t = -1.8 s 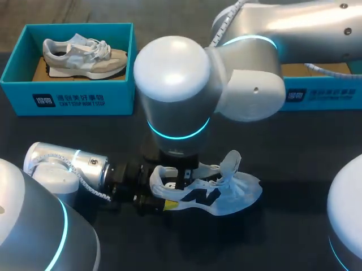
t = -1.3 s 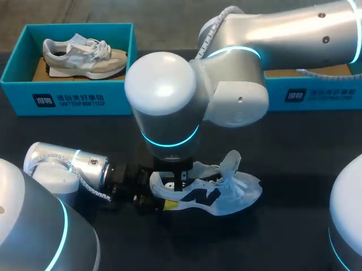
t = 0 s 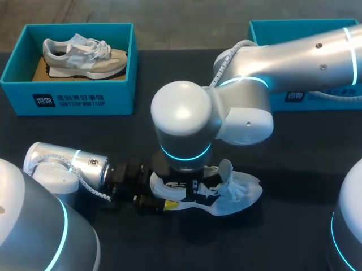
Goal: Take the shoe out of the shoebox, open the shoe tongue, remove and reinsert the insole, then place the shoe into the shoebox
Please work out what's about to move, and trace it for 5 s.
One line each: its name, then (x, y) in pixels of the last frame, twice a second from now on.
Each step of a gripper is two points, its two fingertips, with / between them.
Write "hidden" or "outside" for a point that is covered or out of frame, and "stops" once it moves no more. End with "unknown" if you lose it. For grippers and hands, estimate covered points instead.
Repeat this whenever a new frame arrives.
robot's right gripper: (193, 183)/(193, 183) (189, 178)/(189, 178) (184, 183)/(184, 183) (197, 186)/(197, 186) (201, 190)/(202, 178) (202, 194)/(204, 183) (203, 198)/(204, 188) (198, 199)/(199, 198) (199, 200)/(199, 198) (201, 192)/(201, 191) (203, 190)/(204, 189)

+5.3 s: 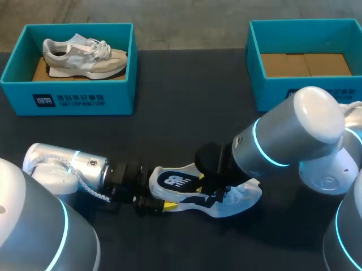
black insole: (205, 188) (203, 188) (202, 187) (201, 187) (200, 186) (200, 186) (200, 186) (200, 186) (200, 186) (193, 180) (188, 171)
robot's right gripper: (200, 191)/(201, 183) (197, 190)/(199, 178) (196, 185)/(197, 171) (192, 172)/(191, 159) (182, 174)/(180, 164) (177, 174)/(175, 165) (176, 177)/(174, 169) (179, 181)/(177, 174) (177, 183)/(175, 180) (170, 172)/(169, 171) (173, 159)/(173, 158)

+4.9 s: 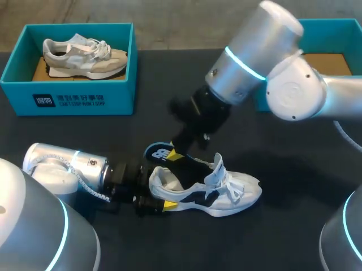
black insole: (188, 171) (191, 171) (185, 156) (182, 133) (195, 117) (200, 104) (223, 85) (252, 86) (262, 85) (282, 85) (300, 86)
robot's right gripper: (170, 159)/(170, 158) (175, 160)/(175, 159) (168, 141)/(168, 140) (168, 115)/(168, 114) (186, 97)/(186, 96) (191, 99)/(191, 98) (222, 55)/(222, 55) (253, 60)/(252, 59) (260, 52)/(259, 51) (288, 37)/(287, 37) (308, 45)/(307, 45)

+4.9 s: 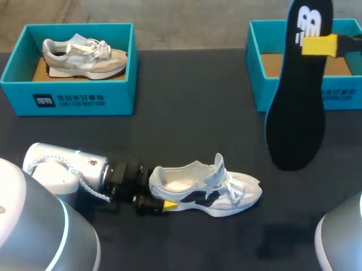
black insole: (299, 84) (301, 94) (304, 103) (303, 115) (302, 121) stops
robot's left gripper: (180, 180)/(177, 204) (180, 180)/(177, 204) (180, 180)/(177, 204) (180, 180)/(177, 204) (179, 180)/(176, 204) (171, 178)/(167, 202) (160, 177)/(155, 203) (141, 168)/(135, 192) (139, 151)/(132, 174) (142, 147)/(134, 171) (150, 144)/(142, 169)
robot's right gripper: (303, 47)/(302, 47) (315, 47)/(315, 47) (316, 59)/(315, 59) (305, 85)/(305, 85) (306, 90)/(306, 90) stops

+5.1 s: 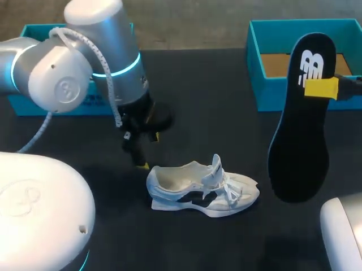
white sneaker with black logo: (202, 190) (202, 190) (202, 190) (202, 190) (202, 190) (202, 189) (198, 182) (183, 171) (178, 171) (178, 184) (183, 199)
robot's left gripper: (155, 141)/(146, 166) (176, 145)/(167, 171) (190, 153)/(181, 178) (198, 153)/(191, 177) (199, 162)/(193, 181) (197, 173)/(196, 174) (194, 166)/(194, 167) (183, 154)/(182, 155) (184, 156)/(182, 156) (184, 170)/(183, 170) (190, 187)/(188, 187)

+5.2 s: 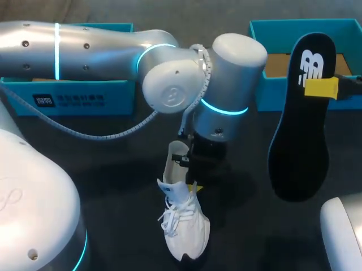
black insole: (301, 120) (301, 120) (301, 120) (301, 120) (301, 120) (301, 120) (301, 120) (301, 120) (301, 120) (297, 108) (288, 87)
robot's left gripper: (192, 190)/(191, 190) (199, 192)/(198, 192) (216, 187)/(198, 186) (231, 156)/(197, 162) (221, 124)/(189, 137) (216, 109)/(191, 131) (200, 93)/(190, 122) (192, 84)/(194, 115) (188, 82)/(190, 111) (187, 78)/(187, 108) (187, 78)/(187, 108)
robot's right gripper: (305, 89)/(305, 89) (305, 89)/(305, 89) (305, 89)/(305, 89) (305, 89)/(305, 89) (305, 89)/(305, 89) (305, 89)/(305, 89) (305, 89)/(305, 89) (305, 89)/(305, 89) (305, 89)/(305, 89) (305, 89)/(305, 89) (293, 55)/(292, 55)

